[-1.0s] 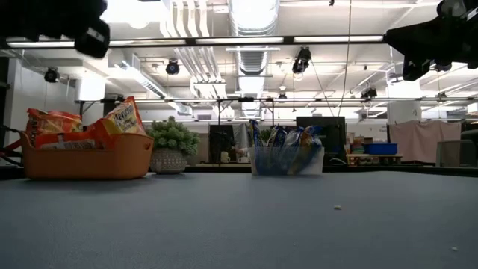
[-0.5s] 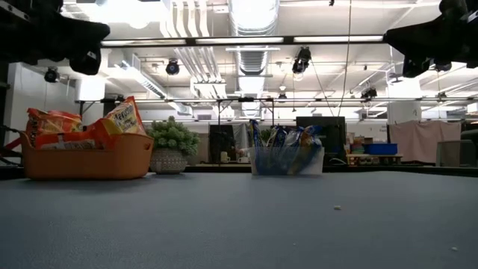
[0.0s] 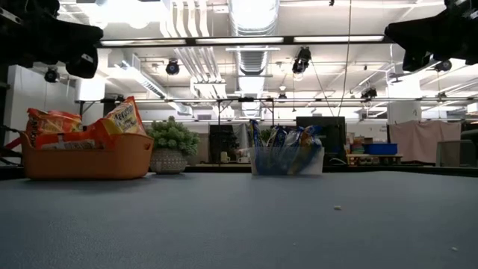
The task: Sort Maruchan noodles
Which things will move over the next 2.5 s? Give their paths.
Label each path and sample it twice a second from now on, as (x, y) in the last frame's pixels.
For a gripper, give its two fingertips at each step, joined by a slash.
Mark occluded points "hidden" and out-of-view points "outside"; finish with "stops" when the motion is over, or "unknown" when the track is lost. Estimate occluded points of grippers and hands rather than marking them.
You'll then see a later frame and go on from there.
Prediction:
robot's right gripper: (384, 40)/(382, 41) (379, 49)/(377, 50) stops

